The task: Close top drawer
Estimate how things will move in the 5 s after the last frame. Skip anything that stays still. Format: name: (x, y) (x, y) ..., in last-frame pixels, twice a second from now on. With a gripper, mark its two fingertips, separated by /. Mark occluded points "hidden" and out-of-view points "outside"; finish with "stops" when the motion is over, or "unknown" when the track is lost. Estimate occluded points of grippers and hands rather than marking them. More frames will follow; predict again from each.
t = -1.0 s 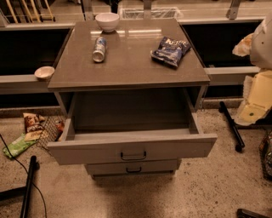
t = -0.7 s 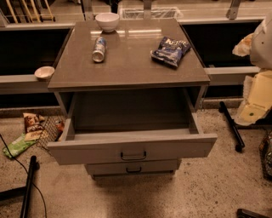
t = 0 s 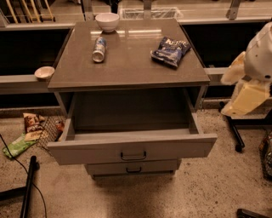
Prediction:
gray drawer with black handle: (132, 125) (132, 125) (132, 125) (132, 125) (132, 125) (132, 125) (132, 123) (132, 120) (132, 118) stops
white gripper with yellow fingers: (222, 82)/(222, 112) (204, 107)/(206, 118) (197, 118)/(200, 123) (195, 123)/(198, 128) (189, 135)/(190, 139) (177, 145)/(179, 149) (169, 146)/(171, 149) (170, 143)/(172, 147) (172, 141)/(173, 144) (171, 138)/(172, 141) (170, 135)/(171, 138)

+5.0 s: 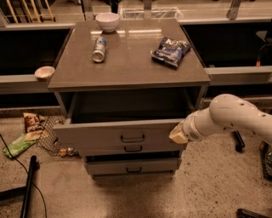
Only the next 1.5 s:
gray drawer with black handle: (132, 116) (131, 113) (131, 109) (131, 107)
white gripper with yellow fingers: (170, 135)/(171, 138) (169, 127)/(170, 130) (168, 120)/(170, 122) (169, 114)/(170, 116)

